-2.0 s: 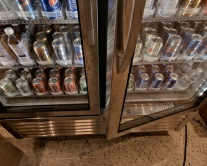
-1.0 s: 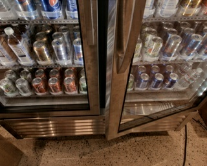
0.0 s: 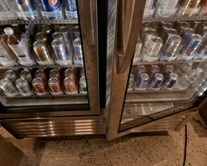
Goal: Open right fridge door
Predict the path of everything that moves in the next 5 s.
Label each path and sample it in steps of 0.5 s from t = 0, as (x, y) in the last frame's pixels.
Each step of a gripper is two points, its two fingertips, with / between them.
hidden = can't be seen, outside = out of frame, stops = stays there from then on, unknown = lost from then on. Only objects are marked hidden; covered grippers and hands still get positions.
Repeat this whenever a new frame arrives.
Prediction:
robot gripper: outside outside outside outside outside outside outside outside outside (196, 31)/(189, 165) (191, 30)/(180, 160)

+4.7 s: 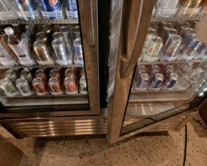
glass fridge door with steel frame: (157, 63) (157, 63) (157, 64) (158, 64) (158, 64) (158, 64) (158, 65) (159, 65) (160, 66) (162, 68) (166, 70)
robot gripper: (196, 31)/(189, 165) (189, 29)/(176, 156) (194, 28)/(180, 138) (200, 24)/(193, 121) (198, 12)/(206, 115) (183, 5)/(201, 115) (163, 5)/(182, 114) (159, 18)/(173, 105) (156, 30)/(165, 97) (155, 47)/(159, 82) (164, 63)/(163, 68)

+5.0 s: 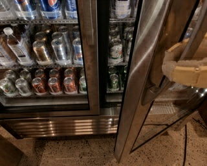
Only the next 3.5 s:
glass fridge door with steel frame: (166, 70) (164, 69) (163, 68) (163, 68) (162, 67) (165, 69) stops
robot gripper: (164, 63)/(163, 68) (157, 50)/(184, 105) outside outside outside outside outside outside

